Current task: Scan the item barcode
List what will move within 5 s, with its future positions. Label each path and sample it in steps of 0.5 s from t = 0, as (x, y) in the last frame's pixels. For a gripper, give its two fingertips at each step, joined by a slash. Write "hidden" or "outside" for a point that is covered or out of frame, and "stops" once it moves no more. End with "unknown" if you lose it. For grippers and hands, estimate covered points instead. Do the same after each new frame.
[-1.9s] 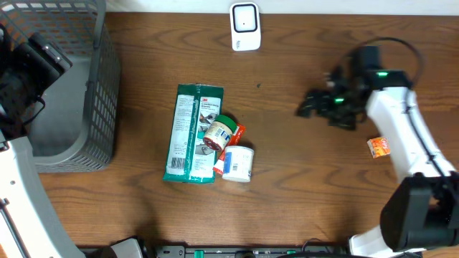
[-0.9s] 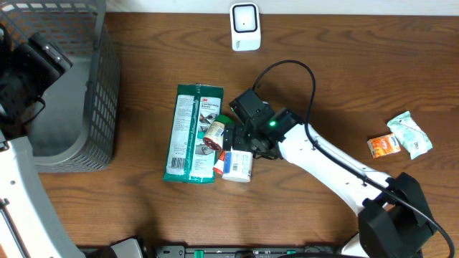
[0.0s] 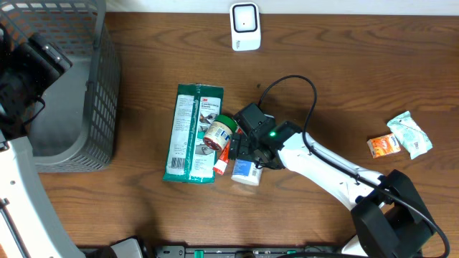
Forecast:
white tub with blue label: (247, 168) (249, 169) (266, 174) (275, 177) (277, 177) (280, 178) (283, 178) (284, 169) (290, 129) (279, 62) (256, 17)
robot's right gripper: (232, 152)/(264, 159) (235, 155)/(267, 162) (248, 165)/(282, 171) (257, 174)/(291, 180) (262, 180)/(296, 186) (264, 178)/(296, 183) (267, 172)/(293, 177) (272, 172)/(296, 175) (274, 128)/(301, 130) (261, 50)/(286, 55) outside/(265, 8)

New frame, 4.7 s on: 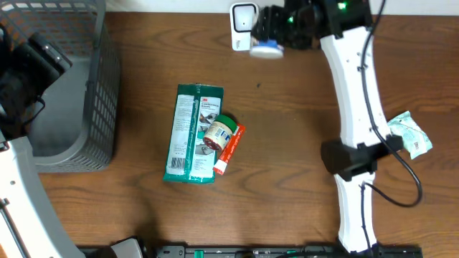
white tub with blue label: (268, 38) (249, 3) (244, 12) (240, 19) (242, 18) (245, 16) (246, 13) (278, 5) (369, 19) (409, 42) (408, 62)
robot's right gripper: (255, 29)/(278, 36) outside/(258, 4) (238, 1)/(248, 19) (236, 6)/(246, 25) (238, 7)/(247, 26) (243, 4)/(252, 24) (242, 1)/(252, 20) outside/(303, 4) (370, 9)/(398, 21) (407, 36)/(436, 49) (399, 56)/(427, 66)

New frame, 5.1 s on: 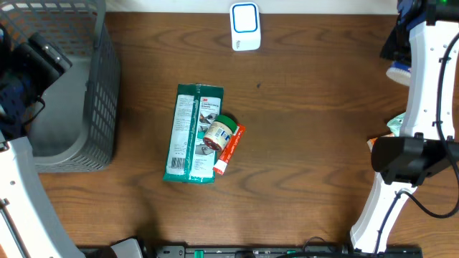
white tub with blue label: (407, 65) (414, 79) (417, 90) (399, 92) (375, 105) (377, 115) hidden hidden (377, 115) stops
robot's right gripper: (397, 60)/(425, 69) (393, 75)/(421, 83) (410, 83)/(437, 101) (377, 99)/(401, 108) (360, 106)/(385, 109) (366, 105)/(404, 110) (358, 94)/(383, 94) (320, 71)/(343, 70) (212, 120)/(240, 120) (181, 117)/(199, 123) (188, 117)/(207, 123)

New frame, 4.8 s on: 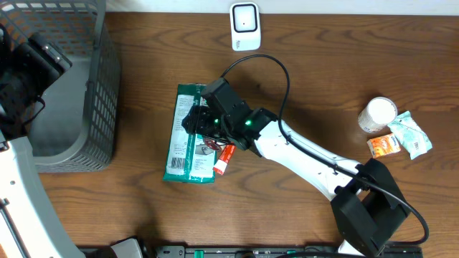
small jar with green lid: (219, 133) (219, 133) (234, 142) (250, 148) (245, 145) (241, 142) (240, 141) (243, 144) stops
red stick sachet: (229, 149) (229, 149) (241, 157) (258, 164) (258, 164) (258, 164) (265, 162) (282, 157) (291, 154) (294, 150) (282, 137)
robot's right gripper: (184, 123)/(203, 129) (188, 113)/(207, 119) (203, 132)/(222, 136) (216, 135)/(240, 135) (266, 128)/(289, 134) (255, 157)/(269, 166) (249, 162)/(259, 168) (277, 161)/(277, 161) (281, 152)/(306, 152) (282, 165)/(301, 166) (279, 160)/(279, 160)

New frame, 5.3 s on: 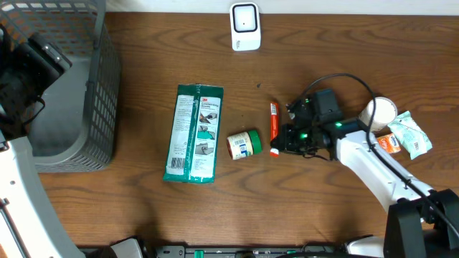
red stick sachet: (275, 130) (290, 142) (305, 153) (317, 156) stops
robot's left gripper: (25, 80)/(57, 51) (25, 80)/(57, 51) (25, 80)/(57, 51) (25, 80)/(57, 51) (25, 80)/(57, 51) (25, 80)/(57, 51) (25, 80)/(57, 51) (25, 80)/(57, 51) (25, 79)/(57, 50) (74, 95)/(102, 68) (121, 106)/(150, 85)
robot's right gripper: (272, 144)/(272, 144) (274, 152)/(289, 162) (287, 158)/(307, 172) (312, 167)/(316, 169) (308, 154)/(322, 158) (305, 141)/(335, 148) stops

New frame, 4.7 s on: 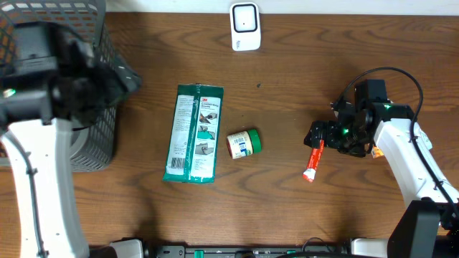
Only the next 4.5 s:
red stick sachet: (316, 156) (316, 156) (316, 156) (316, 156) (316, 156) (316, 156) (316, 156) (312, 146) (303, 122) (295, 98)
robot's left gripper: (109, 106)/(141, 81) (122, 105)/(150, 86) (140, 101)/(163, 87) (184, 102)/(185, 102) (207, 112)/(209, 112) (200, 105)/(202, 105) (203, 100)/(207, 100) (203, 101)/(209, 101) (200, 97)/(216, 97) (240, 97)/(254, 105)
robot's right gripper: (305, 141)/(336, 148) (305, 141)/(336, 148) (305, 141)/(336, 148) (305, 141)/(336, 148) (311, 112)/(343, 115) (307, 108)/(335, 119) (320, 133)/(325, 137) (313, 151)/(321, 155) (313, 148)/(313, 148) (305, 91)/(305, 91)

